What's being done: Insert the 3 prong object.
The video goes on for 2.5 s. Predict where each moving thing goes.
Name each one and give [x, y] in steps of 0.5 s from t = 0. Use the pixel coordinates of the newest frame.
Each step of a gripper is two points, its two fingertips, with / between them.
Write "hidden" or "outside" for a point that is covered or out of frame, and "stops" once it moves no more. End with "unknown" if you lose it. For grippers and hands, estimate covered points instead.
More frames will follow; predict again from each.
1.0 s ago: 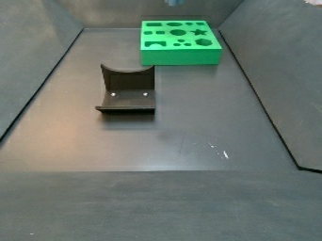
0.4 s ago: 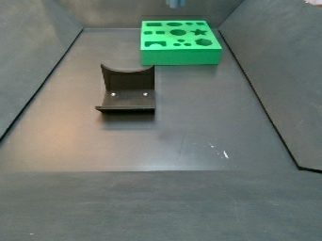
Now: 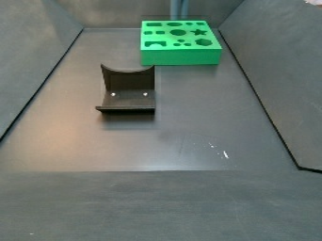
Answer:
blue three-prong object: [180, 0] [191, 10] [184, 17] [181, 16] [183, 21] [179, 29]
robot gripper: outside outside [174, 0]/[197, 1] [171, 0]/[195, 1] [173, 5]/[198, 6] [169, 13]/[193, 15]

